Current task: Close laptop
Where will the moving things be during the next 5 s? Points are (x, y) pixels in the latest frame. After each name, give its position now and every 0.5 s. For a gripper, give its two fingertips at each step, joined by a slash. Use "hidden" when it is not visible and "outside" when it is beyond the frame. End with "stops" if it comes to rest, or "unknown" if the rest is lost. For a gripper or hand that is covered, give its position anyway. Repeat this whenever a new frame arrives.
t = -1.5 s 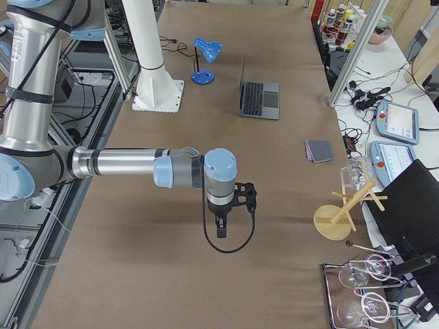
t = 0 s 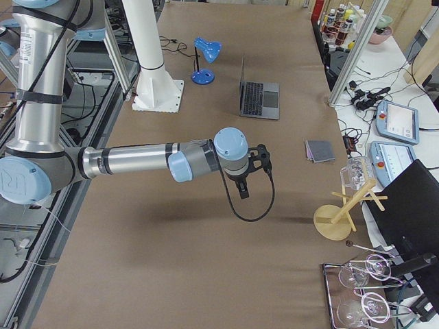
robot's left gripper: outside outside/(251, 1) (250, 15)/(246, 15) (245, 31)/(242, 30) (235, 47)/(233, 46) (227, 52)/(227, 52) (227, 55)/(227, 55) (230, 57)/(230, 57) (233, 58)/(233, 58) (238, 59)/(238, 59) (244, 58)/(244, 58)
robot's right gripper: (237, 169)/(244, 191) (239, 153)/(242, 172) (238, 132)/(238, 149) (222, 109)/(221, 123) (210, 105)/(210, 106) (210, 97)/(210, 97) (216, 87)/(216, 87) (223, 85)/(223, 85) (231, 84)/(231, 84) (233, 85)/(233, 85) (237, 86)/(237, 86)

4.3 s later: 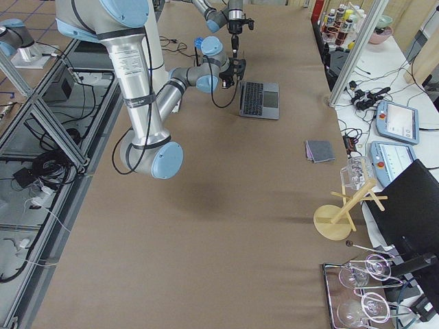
robot's left gripper: (236, 59)/(236, 59) (241, 58)/(241, 58) (248, 58)/(248, 58) (256, 59)/(256, 59) (263, 62)/(263, 62) (270, 72)/(270, 72) (272, 77)/(272, 77) (271, 75)/(271, 75) (270, 62)/(270, 63) (270, 38)/(268, 41) (268, 18)/(263, 24)
robot's right gripper: (232, 85)/(232, 85) (235, 86)/(235, 86) (241, 87)/(241, 87) (250, 89)/(250, 89) (263, 95)/(263, 95) (269, 104)/(269, 104) (269, 108)/(269, 108) (270, 104)/(270, 104) (274, 108)/(273, 109) (278, 121)/(277, 131) (272, 153)/(275, 169)

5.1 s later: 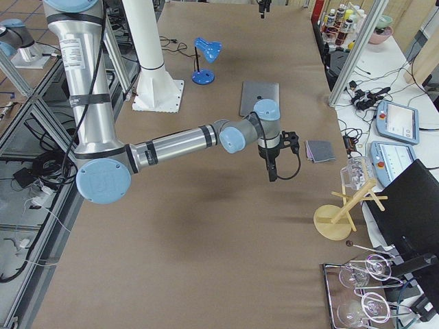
robot's left gripper: (267, 14)/(263, 20) outside/(257, 5) outside outside stops
robot's right gripper: (269, 161)/(273, 178) (254, 187)/(258, 207) (229, 203)/(234, 226) (217, 213)/(219, 237) (217, 211)/(219, 235) (217, 208)/(220, 232) stops

